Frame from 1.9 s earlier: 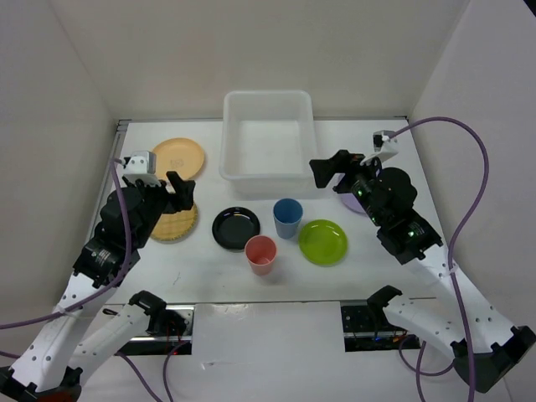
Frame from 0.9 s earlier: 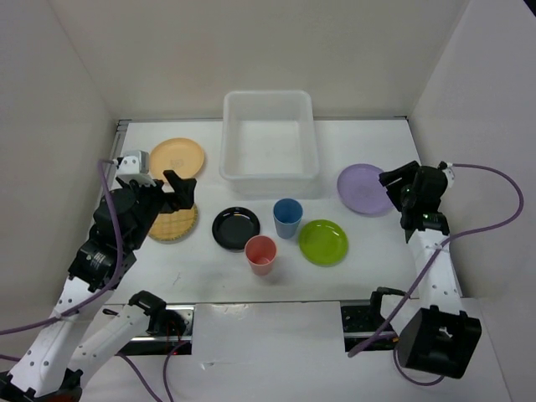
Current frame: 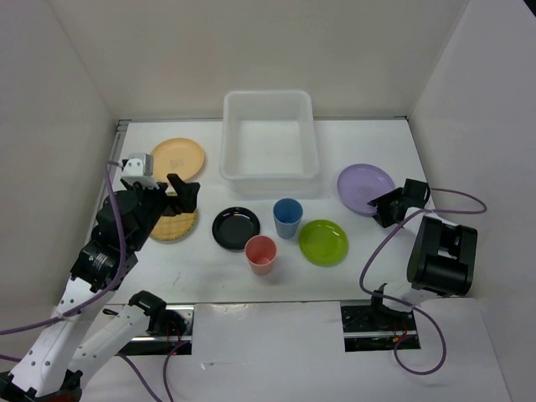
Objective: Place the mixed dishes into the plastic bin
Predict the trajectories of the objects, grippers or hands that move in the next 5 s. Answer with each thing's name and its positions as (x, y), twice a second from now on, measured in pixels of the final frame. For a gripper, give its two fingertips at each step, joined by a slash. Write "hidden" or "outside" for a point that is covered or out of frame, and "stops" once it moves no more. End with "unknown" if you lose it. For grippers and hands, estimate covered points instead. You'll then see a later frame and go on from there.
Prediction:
purple plate: (366, 188) (361, 185) (376, 134) (282, 117) (263, 119) (260, 122) (260, 130) (259, 135) stops
robot's left gripper: (169, 183)/(197, 183) (168, 184)/(197, 184) (166, 185)/(195, 184) (164, 187)/(192, 187) (168, 190)/(196, 190) (167, 190)/(195, 191) (166, 190)/(193, 191) (166, 190)/(194, 192) (163, 186)/(192, 185) (177, 141)/(204, 137) (143, 152)/(153, 143)
robot's right gripper: (369, 204)/(374, 216) (371, 209)/(371, 209) (387, 161)/(387, 161) (299, 136)/(299, 136) (286, 139)/(286, 139) (281, 136)/(281, 136) (280, 139)/(280, 139) (278, 143)/(287, 147) (275, 130)/(294, 136) (310, 54)/(340, 67) (332, 100)/(364, 110)

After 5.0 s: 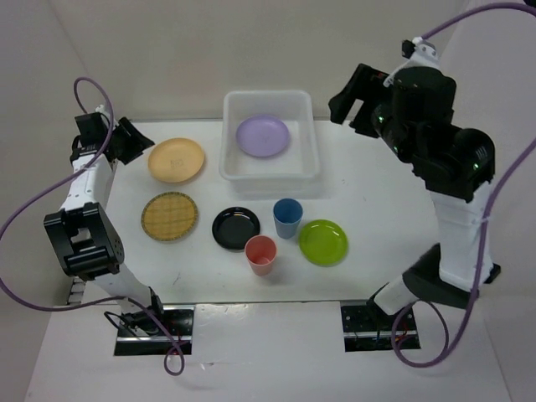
light orange plate: (176, 160) (176, 160) (176, 160) (178, 159) (183, 157) (182, 158) (183, 155) (167, 123) (220, 107) (248, 113) (263, 124)
robot's left gripper: (143, 152)/(153, 143) (137, 173)/(149, 164) (139, 176)/(151, 167) (152, 171)/(158, 167) (157, 168)/(157, 168) (155, 171)/(159, 168) (157, 165)/(157, 165) (138, 135)/(138, 135) (185, 111)/(185, 111) (233, 123)/(233, 123) (238, 124)/(238, 124)
robot's right gripper: (332, 100)/(364, 110) (340, 142)/(369, 150) (329, 149)/(356, 154) (326, 151)/(353, 157) (326, 150)/(353, 156) (330, 150)/(357, 156) (331, 150)/(358, 156) (330, 152)/(356, 159) (328, 155)/(354, 161) stops

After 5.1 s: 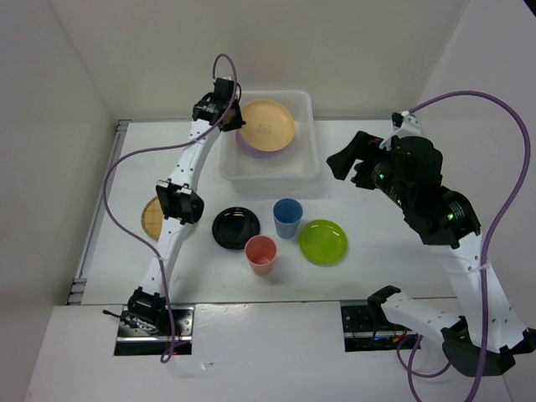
robot's left gripper: (239, 127)/(239, 127) (241, 133)/(241, 133) (235, 128)/(243, 126) (223, 74)/(243, 71) (162, 104)/(191, 101) (163, 200)/(182, 191) (178, 229)/(181, 218) (190, 234)/(189, 222) (189, 232)/(191, 218) (185, 221)/(187, 204) (151, 204)/(159, 186)
robot's right gripper: (330, 158)/(355, 164) (326, 162)/(352, 169) (324, 163)/(349, 169) (322, 196)/(346, 205) (335, 200)/(357, 213) (329, 196)/(351, 207) (324, 190)/(346, 200) (322, 189)/(344, 198) (323, 181)/(344, 190) (321, 179)/(343, 188) (319, 178)/(341, 186)

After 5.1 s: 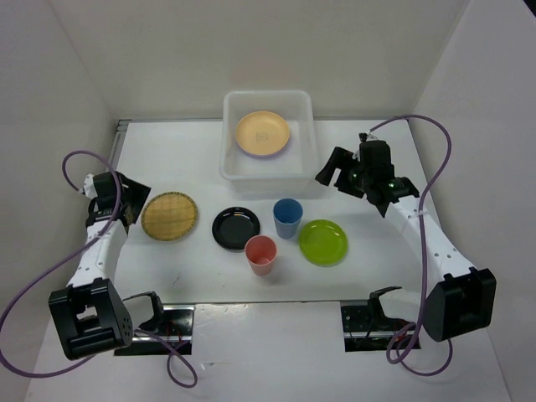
woven bamboo plate: (169, 216) (169, 216) (169, 216) (170, 215) (174, 212) (176, 208) (174, 207) (173, 204) (170, 197) (169, 181) (179, 153)
robot's left gripper: (140, 207)/(148, 189) (127, 227)/(137, 211) (136, 234)/(147, 219) (144, 231)/(153, 218) (150, 226)/(155, 219) (154, 221)/(156, 218) (150, 212)/(150, 212) (150, 209)/(150, 209) (149, 200)/(149, 200) (143, 185)/(143, 185) (142, 160)/(142, 160)
robot's right gripper: (318, 177)/(340, 185) (311, 173)/(332, 179) (307, 174)/(328, 179) (308, 173)/(329, 179) (309, 171)/(329, 177) (310, 170)/(331, 176) (310, 164)/(331, 170) (310, 162)/(331, 168) stops

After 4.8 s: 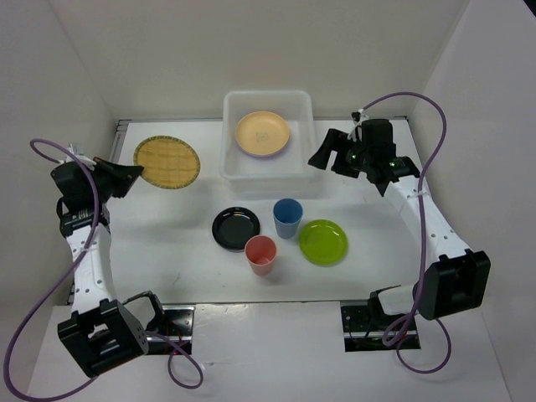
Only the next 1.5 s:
woven bamboo plate: (167, 162) (196, 140) (224, 129) (239, 130)
robot's left gripper: (140, 167)/(140, 167) (163, 143)/(163, 143) (201, 130)/(201, 130) (226, 121)/(226, 121)
robot's right gripper: (310, 162)/(331, 168) (316, 151)/(337, 158) (321, 148)/(343, 156) (324, 146)/(345, 155)

